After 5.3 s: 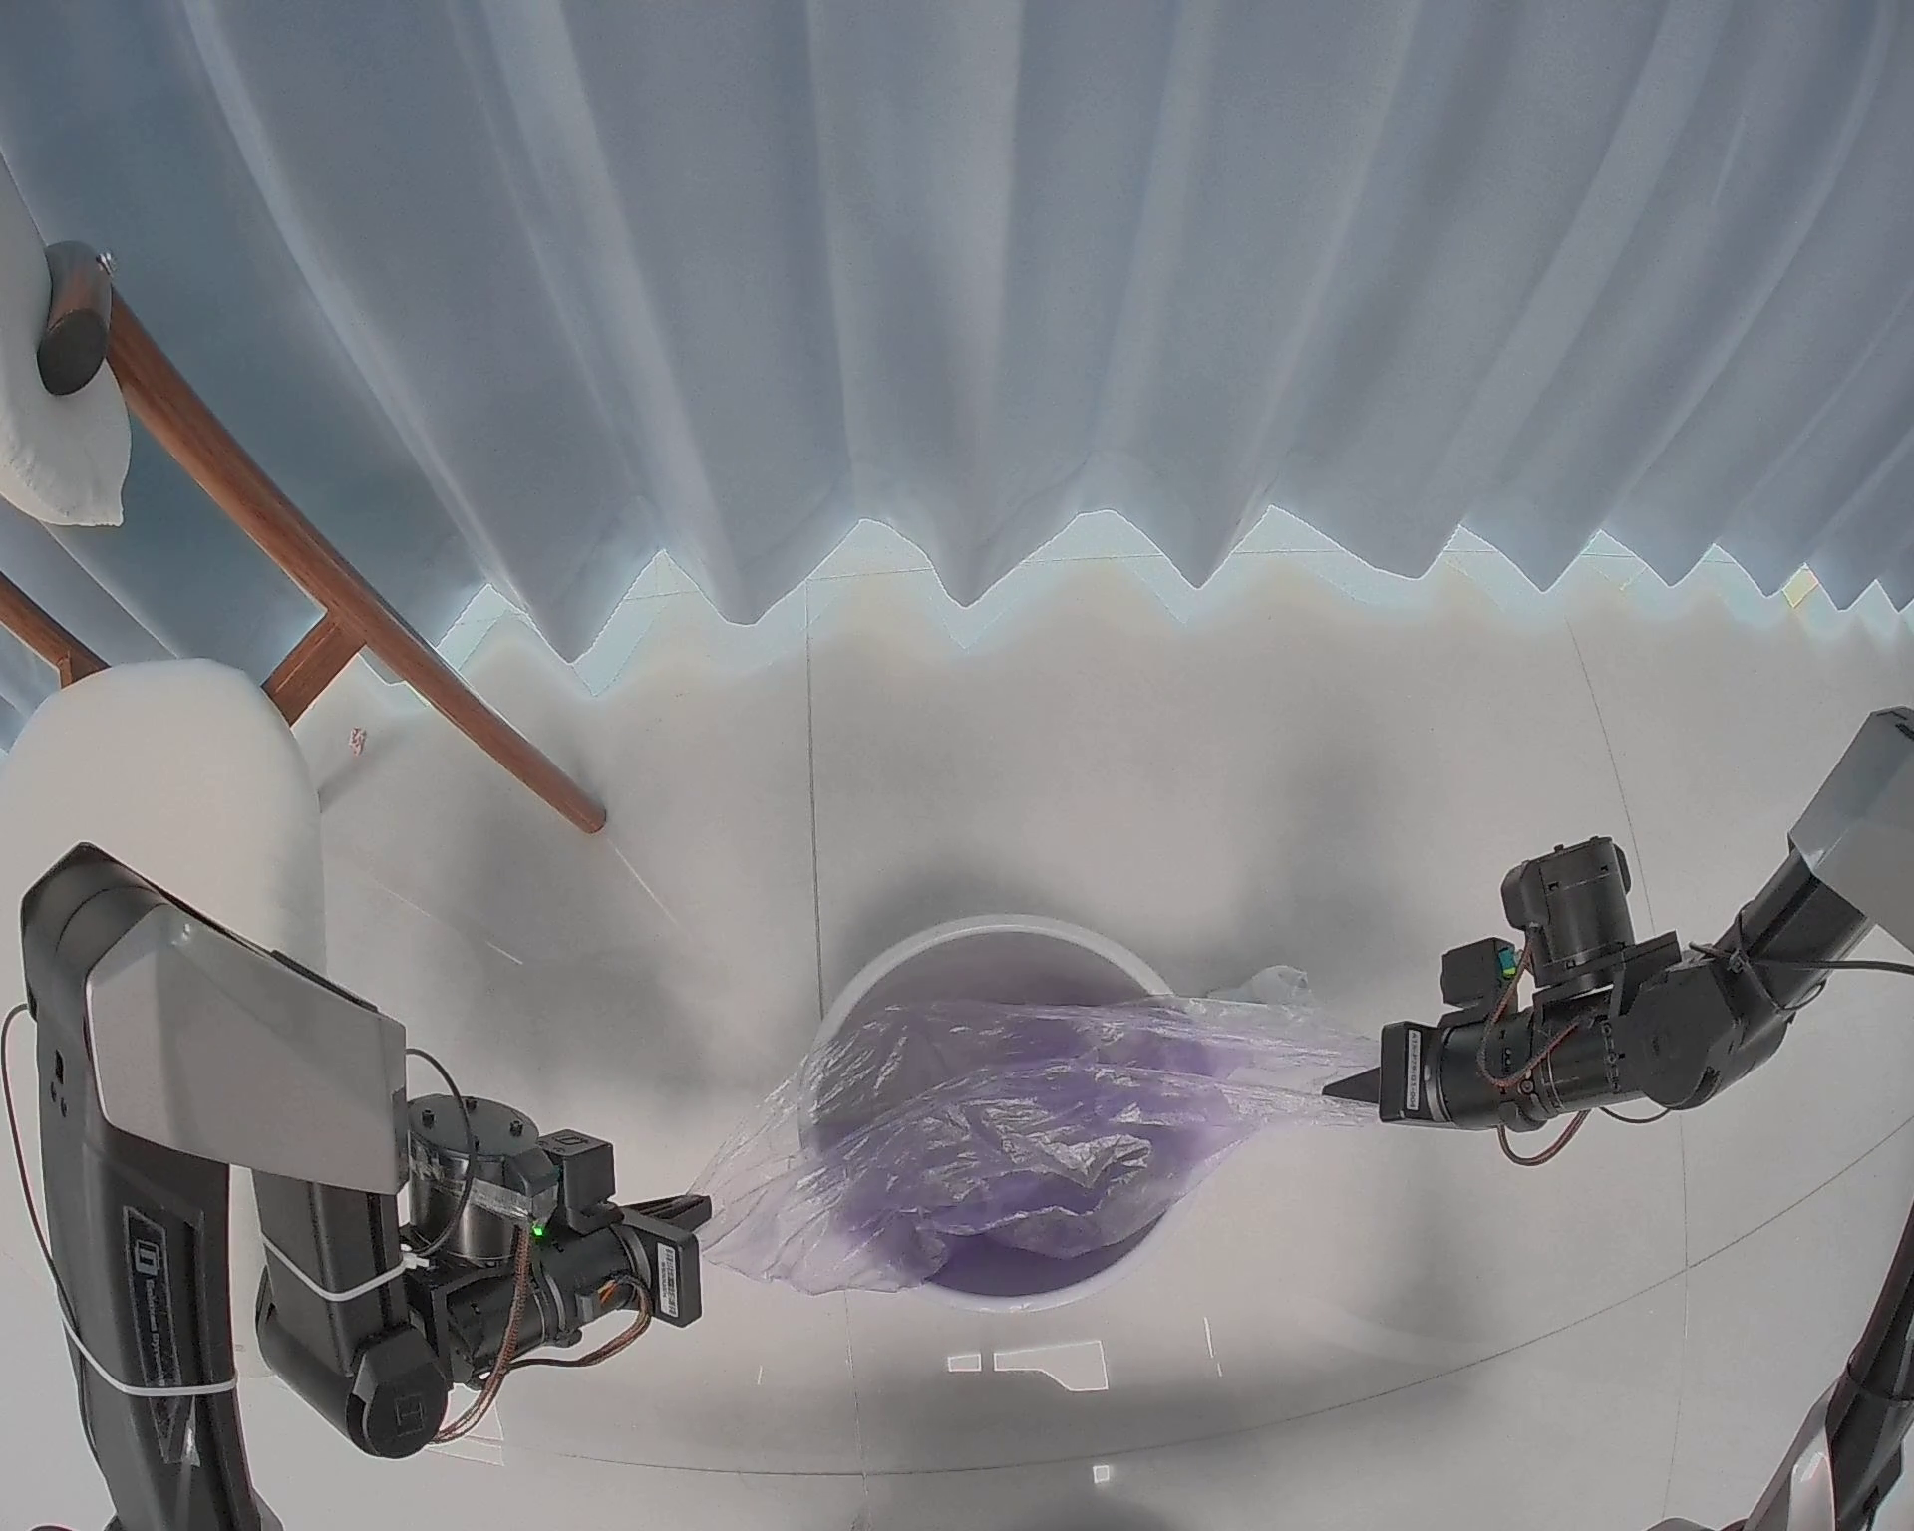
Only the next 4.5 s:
purple plastic bag: (1020, 1136) (1017, 1097) (1035, 1081) (1035, 1063) (1034, 1068) (1028, 1072) (1023, 1076) (1020, 1067) stops
robot's left gripper: (699, 1204)/(706, 1206) (708, 1129)/(715, 1131) (850, 1011)/(858, 1014) (749, 1022)/(757, 1024) (761, 1031)/(769, 1033) (778, 1042)/(787, 1044) (772, 1037)/(781, 1039) (767, 1056)/(776, 1058) (845, 1243)/(854, 1248) (959, 1437)/(977, 1449)
robot's right gripper: (1332, 1102)/(1338, 1103) (1340, 1012)/(1346, 1013) (1225, 929)/(1231, 930) (1255, 841)/(1266, 847) (1236, 936)/(1341, 1035) (1097, 1046)/(1232, 1141) (1076, 1093)/(1216, 1174) (1157, 1127)/(1166, 1132) (1114, 1047)/(1122, 1047) (1068, 1077)/(1075, 1075)

